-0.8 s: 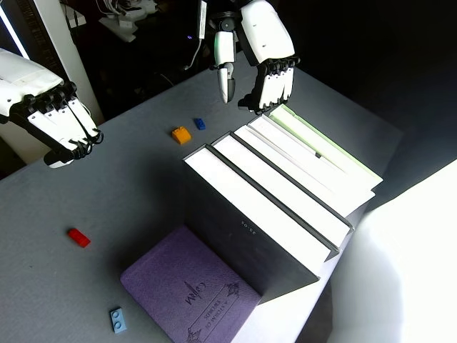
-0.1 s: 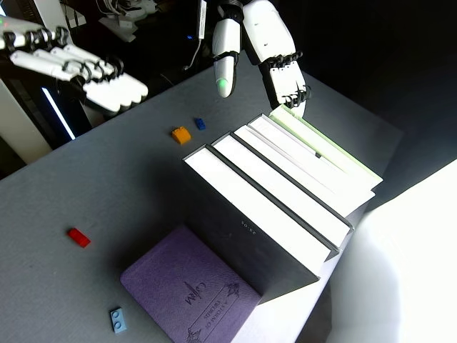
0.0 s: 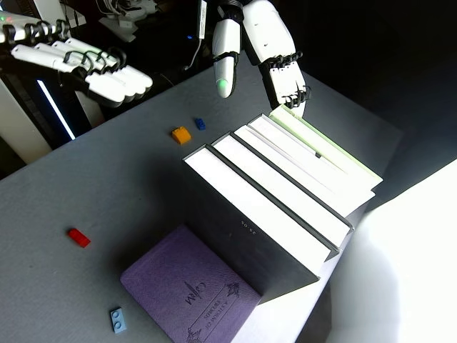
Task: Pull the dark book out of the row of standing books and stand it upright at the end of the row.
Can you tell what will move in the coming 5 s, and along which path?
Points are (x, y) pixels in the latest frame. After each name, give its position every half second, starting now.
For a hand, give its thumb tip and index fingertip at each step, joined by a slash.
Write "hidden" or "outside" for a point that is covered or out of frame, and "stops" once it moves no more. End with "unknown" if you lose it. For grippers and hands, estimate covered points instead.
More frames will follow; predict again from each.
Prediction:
dark hardcover book: (259, 216) (259, 216) (259, 216) (259, 216) (259, 216) (257, 216) (244, 207) (225, 184) (213, 179) (204, 184) (202, 187)
left robot hand: (79, 80)/(148, 84) (111, 107)/(180, 143) (139, 93)/(212, 130) (163, 82)/(238, 118) (171, 104)/(241, 139) (168, 106)/(236, 140) (141, 94)/(213, 132) (107, 75)/(179, 111) (96, 96)/(159, 126) (89, 118)/(146, 143) (87, 101)/(148, 125)

